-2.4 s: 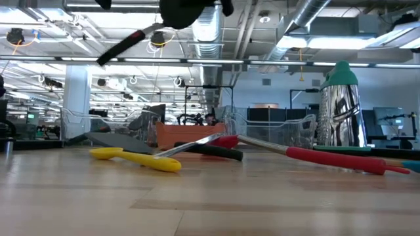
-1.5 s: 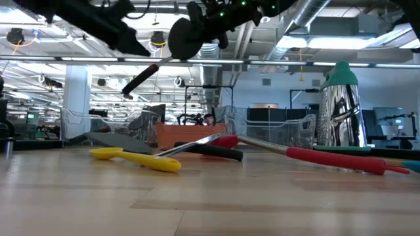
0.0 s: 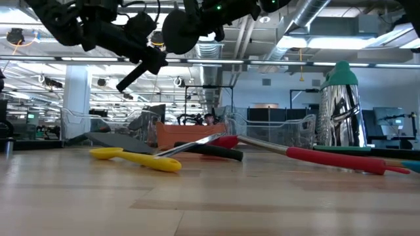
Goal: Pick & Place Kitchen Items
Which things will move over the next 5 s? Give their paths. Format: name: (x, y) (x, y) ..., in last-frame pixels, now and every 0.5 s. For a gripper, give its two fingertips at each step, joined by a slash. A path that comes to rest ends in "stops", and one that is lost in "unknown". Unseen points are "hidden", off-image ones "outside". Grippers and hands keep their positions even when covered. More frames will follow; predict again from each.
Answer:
rounded grey turner with black handle: (159, 50) (158, 50) (158, 50) (158, 50) (158, 50) (154, 55) (148, 65) (138, 83) (129, 96) (123, 105) (117, 115)
robot's left gripper: (161, 59)/(167, 63) (164, 61)/(166, 62) (164, 60)/(166, 62) (164, 60)/(166, 62) (162, 61)/(164, 63) (157, 63)/(159, 65) (151, 77)/(153, 78) (142, 96)/(144, 97) (137, 107)/(138, 107) (126, 117)/(128, 117) (126, 116)/(129, 117)
robot's right gripper: (179, 30)/(179, 30) (179, 30)/(179, 30) (179, 30)/(179, 30) (179, 30)/(179, 30) (179, 29)/(179, 29) (181, 18)/(187, 23) outside outside (226, 1)/(228, 6) stops

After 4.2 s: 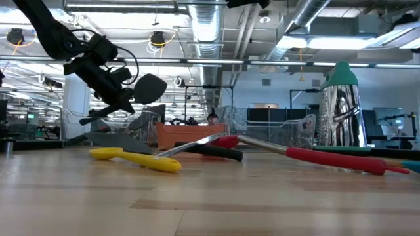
rounded grey turner with black handle: (126, 100) (121, 109) (115, 119) (113, 123) stops
robot's left gripper: (131, 111)/(133, 112) (126, 116)/(128, 117) (130, 110)/(134, 111) (160, 70)/(160, 70) (161, 31)/(161, 31) (160, 22)/(160, 22) (160, 22)/(160, 22) (160, 22)/(160, 22) (160, 30)/(160, 30) (158, 41)/(158, 41) (158, 41)/(158, 41)
robot's right gripper: (226, 0)/(228, 6) (226, 0)/(228, 6) (226, 1)/(228, 6) (230, 3)/(232, 8) (228, 1)/(230, 6) (228, 1)/(230, 6) outside/(229, 5) outside/(228, 2) outside outside outside/(249, 2)

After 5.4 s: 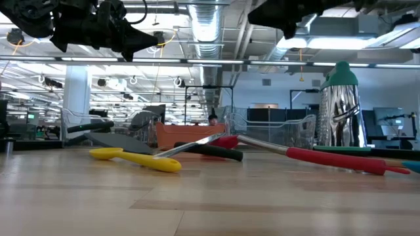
robot's left gripper: (158, 41)/(158, 41) (158, 41)/(158, 41) (158, 41)/(158, 40) (158, 41)/(158, 40) (158, 41)/(158, 41) (158, 41)/(158, 40) (156, 30)/(156, 29) (149, 10)/(149, 10) outside outside outside
robot's right gripper: (248, 17)/(249, 20) (250, 29)/(251, 33) (251, 27)/(251, 30) (252, 24)/(252, 29) (243, 45)/(243, 49) (217, 47)/(219, 50) (208, 68)/(209, 69) (205, 63)/(206, 64) (205, 64)/(206, 65) (203, 60)/(204, 61) (196, 43)/(197, 43)

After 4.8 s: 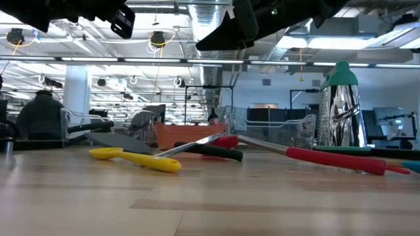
robot's left gripper: outside outside (135, 11)/(135, 11) (156, 39)/(156, 39) (162, 37)/(162, 37) (203, 46)/(203, 45) (227, 97)/(227, 97) (226, 97)/(226, 97) (222, 108)/(223, 108) (218, 116)/(218, 116) (218, 112)/(218, 113)
robot's right gripper: (197, 46)/(198, 47) (200, 51)/(200, 51) (205, 60)/(206, 63) (202, 37)/(203, 40) (234, 2)/(234, 3) outside outside outside (284, 3)/(284, 3) outside outside

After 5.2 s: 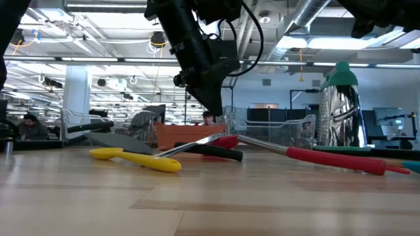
stainless steel spatula: (188, 145) (188, 145) (188, 145) (188, 146) (188, 146) (177, 143) (178, 139) (182, 136) (187, 133) (188, 132) (197, 128)
red silicone spoon with steel shaft: (308, 154) (308, 154) (310, 154) (311, 155) (314, 155) (317, 155) stops
robot's left gripper: (217, 113)/(219, 113) (208, 120)/(217, 121) (204, 134)/(220, 135) (205, 146)/(221, 147) (207, 147)/(220, 148) (211, 147)/(217, 148) (213, 147)/(214, 147) (223, 124)/(223, 124) (222, 123)/(222, 123) (223, 121)/(223, 121) (230, 117)/(230, 117)
robot's right gripper: outside outside outside outside outside outside outside outside outside (326, 18)/(326, 18) (297, 63)/(297, 64)

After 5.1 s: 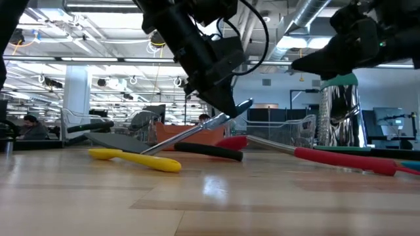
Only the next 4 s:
stainless steel spatula: (199, 127) (201, 126) (203, 126) (205, 126) (205, 126) (205, 118) (207, 123) stops
robot's left gripper: (234, 114)/(234, 114) (235, 113)/(235, 113) (236, 112)/(236, 112) (239, 111)/(239, 111) (239, 111)/(239, 111) (237, 103)/(238, 103) (217, 98)/(218, 97) (186, 131)/(188, 134) (192, 138)/(193, 140)
robot's right gripper: (292, 63)/(291, 65) (266, 87)/(264, 93) (246, 99)/(245, 102) stops

